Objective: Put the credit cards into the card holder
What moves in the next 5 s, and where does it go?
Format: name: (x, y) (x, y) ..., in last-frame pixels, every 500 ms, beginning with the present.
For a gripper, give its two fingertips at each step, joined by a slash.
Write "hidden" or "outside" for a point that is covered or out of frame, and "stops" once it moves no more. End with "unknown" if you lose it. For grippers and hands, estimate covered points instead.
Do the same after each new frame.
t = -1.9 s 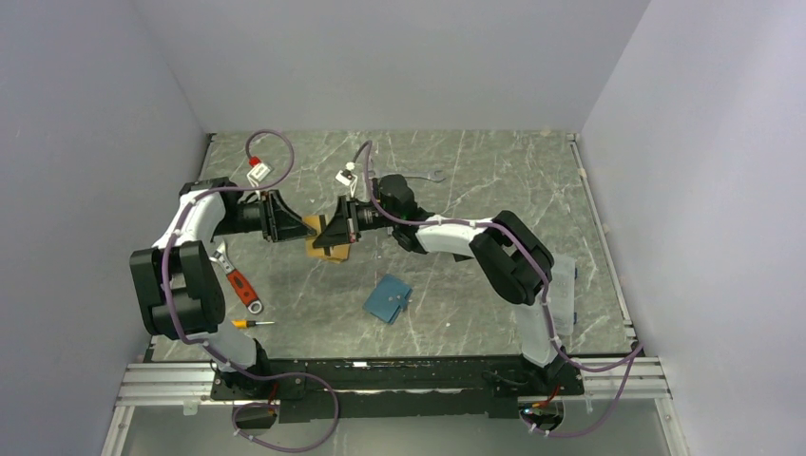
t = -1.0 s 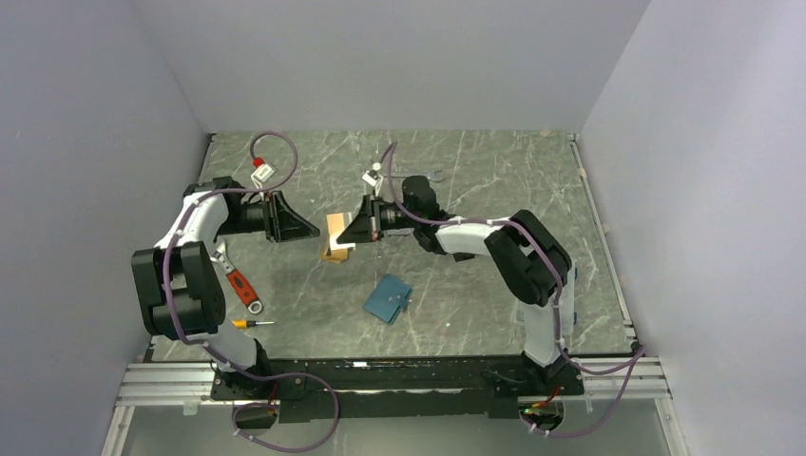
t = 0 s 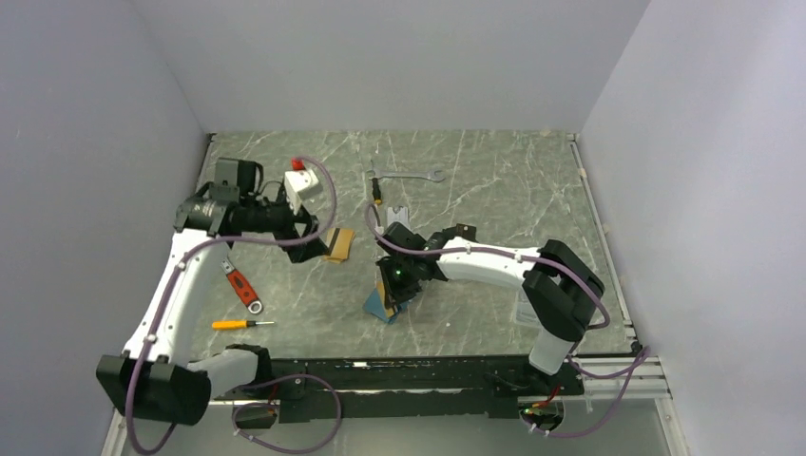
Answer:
gold credit card: (385, 297) (407, 301) (419, 301) hidden hidden hidden (419, 299) (418, 298) (420, 297) (424, 297) (427, 297)
robot's left gripper: (314, 222)/(329, 250) (341, 262)/(347, 300) (369, 282)/(370, 320) (406, 292)/(399, 328) (412, 301)/(404, 330) (405, 307)/(400, 325) (397, 297)/(395, 312) (367, 290)/(367, 304) (348, 282)/(353, 299) (356, 287)/(358, 303) (376, 279)/(379, 298)
robot's right gripper: (387, 306)/(388, 305) (411, 312)/(412, 312) (419, 305)/(420, 305) (417, 305)/(417, 305) (417, 305)/(418, 305) (418, 305)/(418, 306) (418, 305)/(418, 306) (418, 305)/(418, 305) (419, 305)/(419, 305) (425, 305)/(426, 305) (429, 305)/(429, 305)

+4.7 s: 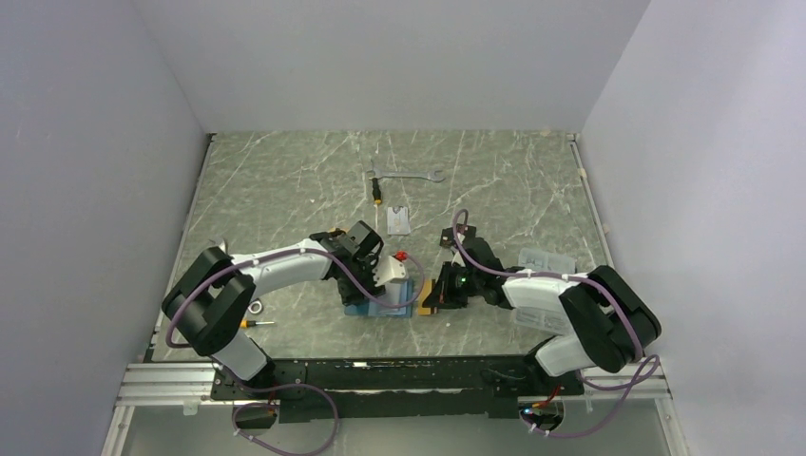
blue card holder: (379, 297) (388, 297) (393, 297) (396, 297) (396, 293) (387, 286) stops
robot's left gripper: (357, 287)/(359, 304) (396, 283)/(398, 303) (408, 291)/(408, 311) (400, 293)/(400, 310) (387, 279)/(389, 294) (375, 273)/(379, 286) (361, 261)/(370, 279) (354, 258)/(364, 276) (354, 263)/(362, 280) (389, 261)/(394, 278) (405, 282)/(407, 299)

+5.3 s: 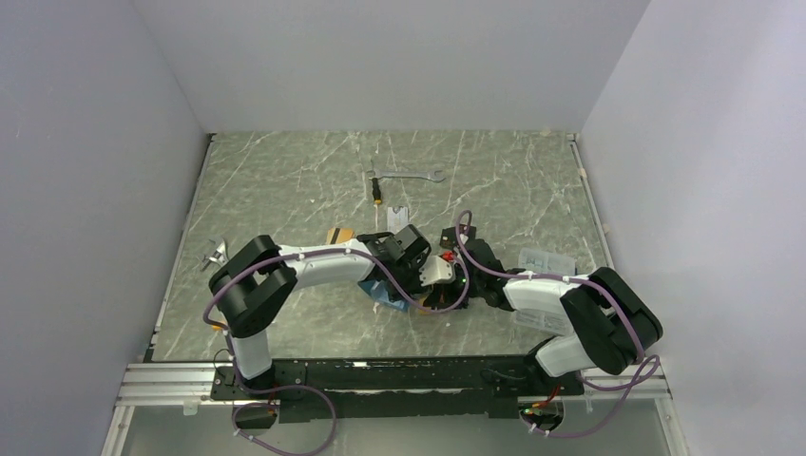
gold credit card: (428, 297) (428, 297) (428, 297) (428, 297) (428, 297) (427, 298) (417, 304) stops
robot's left gripper: (403, 281)/(405, 297) (390, 273)/(393, 288) (387, 271)/(391, 285) (371, 259)/(376, 272) (363, 263)/(368, 275) (361, 268)/(366, 279) (360, 269)/(365, 280) (361, 270)/(365, 280) (362, 272)/(366, 281) stops
robot's right gripper: (427, 306)/(427, 306) (426, 305)/(427, 306) (426, 306)/(427, 306) (426, 306)/(427, 306) (429, 304)/(429, 304) (423, 306)/(423, 306) (414, 311)/(414, 311) (410, 311)/(411, 311) (407, 308)/(407, 308) (412, 312)/(412, 312) (412, 312)/(413, 312)

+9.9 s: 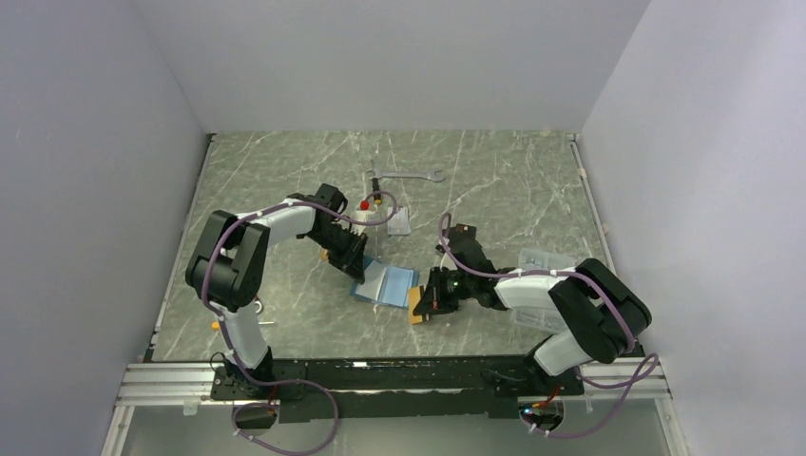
gold credit card: (417, 305) (414, 304) (413, 302) (404, 296) (396, 291) (387, 290) (386, 294) (388, 289) (394, 297) stops
robot's left gripper: (363, 281)/(364, 281) (363, 281)/(364, 281) (362, 281)/(363, 281) (362, 280)/(363, 280) (363, 279)/(363, 280) (358, 280)/(358, 281) (347, 286)/(348, 286) (368, 292)/(368, 293) (364, 288)/(372, 295) (333, 250)/(345, 276) (277, 195)/(302, 232)
robot's right gripper: (414, 311)/(415, 312) (412, 310)/(412, 310) (411, 309)/(411, 309) (405, 308)/(405, 308) (394, 298)/(394, 298) (382, 294)/(383, 294) (378, 298)/(378, 298) (385, 299)/(386, 299) (391, 305)/(391, 305) (392, 304)/(392, 304) (396, 300)/(396, 300)

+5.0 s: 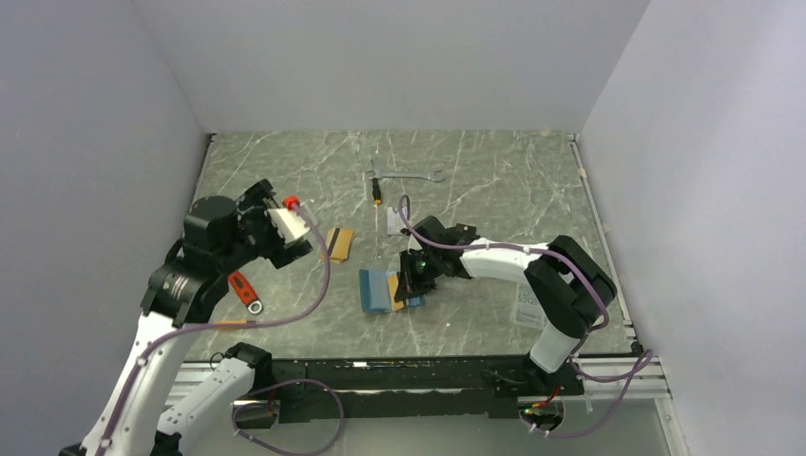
gold credit card: (397, 292) (384, 291) (385, 289) (385, 287) (391, 284) (388, 281) (381, 281) (375, 280) (373, 278) (382, 280) (396, 296)
robot's left gripper: (277, 195)/(302, 233) (312, 240)/(324, 279) (347, 256)/(346, 290) (367, 276)/(362, 307) (381, 269)/(375, 292) (380, 274)/(374, 291) (379, 276)/(375, 287) (374, 281)/(374, 282) (370, 278)/(370, 278) (370, 276)/(367, 288) (357, 278)/(361, 300)
robot's right gripper: (396, 299)/(396, 299) (385, 299)/(385, 299) (382, 300)/(382, 300) (378, 292)/(379, 292) (390, 291)/(390, 291) (386, 286)/(386, 287) (379, 292)/(379, 292) (372, 290)/(372, 291) (376, 280)/(376, 281) (381, 279)/(381, 279) (400, 301)/(400, 301)

